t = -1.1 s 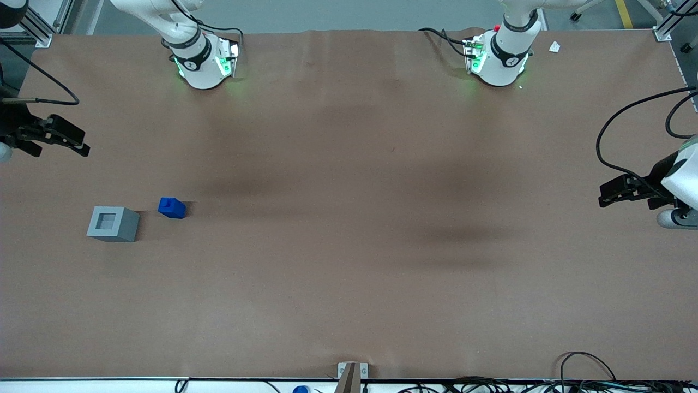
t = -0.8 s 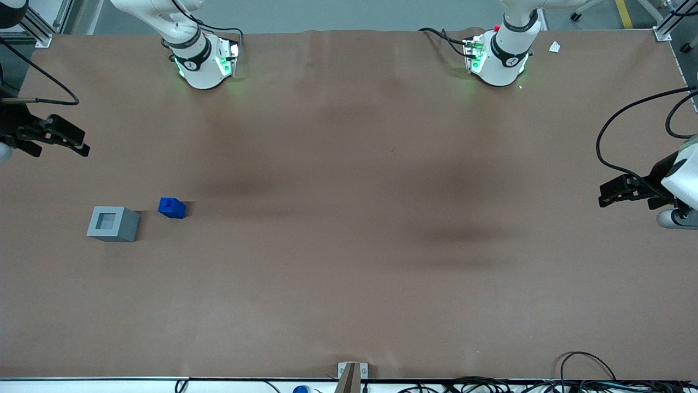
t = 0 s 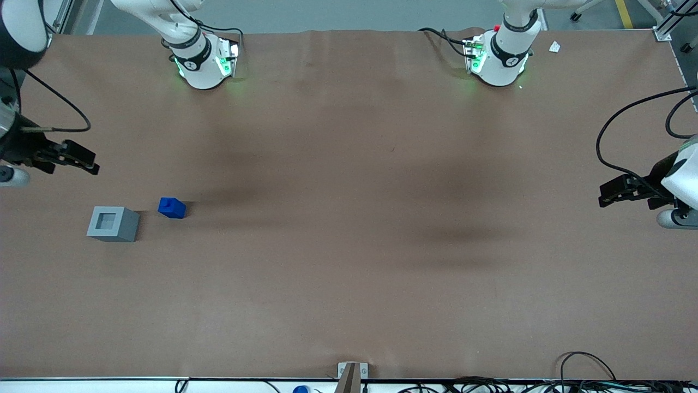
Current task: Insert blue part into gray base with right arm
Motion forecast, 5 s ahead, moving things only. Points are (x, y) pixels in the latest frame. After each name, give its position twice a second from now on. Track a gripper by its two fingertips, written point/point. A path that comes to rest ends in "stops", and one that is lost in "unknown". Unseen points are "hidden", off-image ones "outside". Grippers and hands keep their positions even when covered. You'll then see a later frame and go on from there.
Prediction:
blue part: (171, 207) (171, 207) (171, 207) (171, 207) (171, 207) (171, 207) (171, 207) (168, 207) (133, 205) (99, 204) (91, 211)
left gripper: (98, 170)/(95, 157) (131, 184)/(130, 174) (154, 195)/(154, 187) (169, 202)/(169, 195) (174, 205)/(174, 198) (177, 209)/(178, 201) (178, 208)/(179, 201) (175, 207)/(175, 200) (139, 207)/(140, 200) (103, 206)/(104, 199) (96, 212)/(96, 205)

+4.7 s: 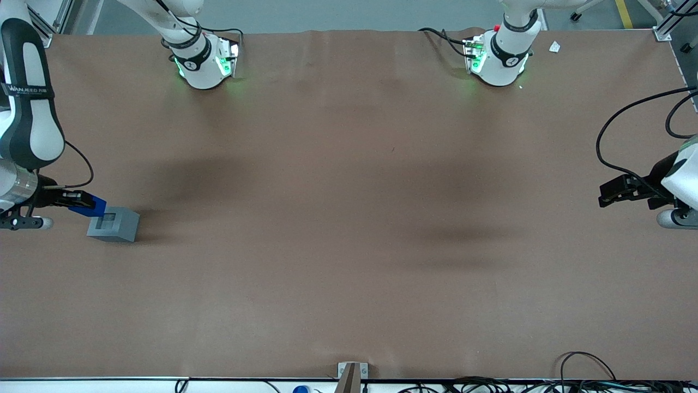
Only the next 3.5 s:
blue part: (88, 204) (93, 215) (96, 217) stops
left gripper: (93, 206)/(94, 199) (98, 216)/(98, 209) (101, 217)/(101, 210) (104, 218)/(104, 212) (105, 220)/(105, 212) (107, 221)/(107, 212) (101, 207)/(98, 197) (103, 175)/(99, 163)

